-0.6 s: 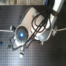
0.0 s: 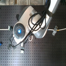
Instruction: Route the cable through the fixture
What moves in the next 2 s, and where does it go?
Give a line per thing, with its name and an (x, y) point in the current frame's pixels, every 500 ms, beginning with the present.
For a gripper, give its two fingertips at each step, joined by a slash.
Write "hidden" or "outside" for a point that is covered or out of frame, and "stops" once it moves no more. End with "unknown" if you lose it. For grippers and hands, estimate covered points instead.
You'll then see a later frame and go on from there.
white cable: (33, 32) (32, 32) (32, 31) stops
robot's right gripper: (26, 32)/(27, 32) (25, 31)/(26, 30) (22, 28)/(22, 28) (21, 27)/(21, 27) (21, 26)/(21, 26)

